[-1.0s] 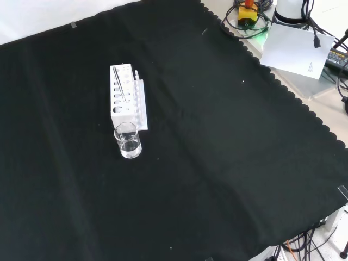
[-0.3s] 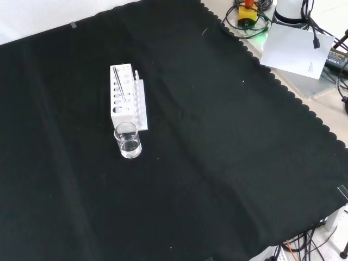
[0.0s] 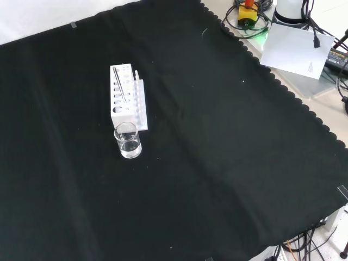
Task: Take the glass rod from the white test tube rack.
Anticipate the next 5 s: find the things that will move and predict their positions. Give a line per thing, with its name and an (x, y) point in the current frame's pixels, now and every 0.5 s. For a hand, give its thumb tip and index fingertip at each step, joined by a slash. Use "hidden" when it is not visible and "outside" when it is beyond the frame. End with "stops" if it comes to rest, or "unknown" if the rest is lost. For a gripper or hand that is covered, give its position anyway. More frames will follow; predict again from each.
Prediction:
white robot hand: outside outside outside (163, 7)/(113, 0) (150, 20)/(103, 11) (142, 28)/(97, 20) (136, 43)/(93, 37) (131, 55)/(89, 51) (130, 65)/(89, 64) (129, 71)/(92, 72) (127, 73)/(97, 76)

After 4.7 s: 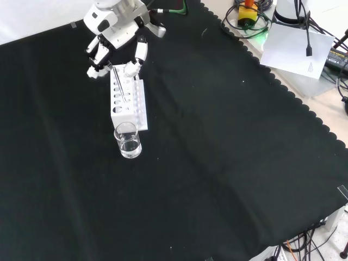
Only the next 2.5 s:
glass rod: (121, 90) (121, 91) (122, 91) (122, 89) (122, 80) (121, 71)
white robot hand: (128, 72)/(93, 74) (126, 74)/(100, 76) (124, 76)/(107, 78) (123, 75)/(114, 76) (126, 60)/(116, 61) (129, 46)/(118, 46)

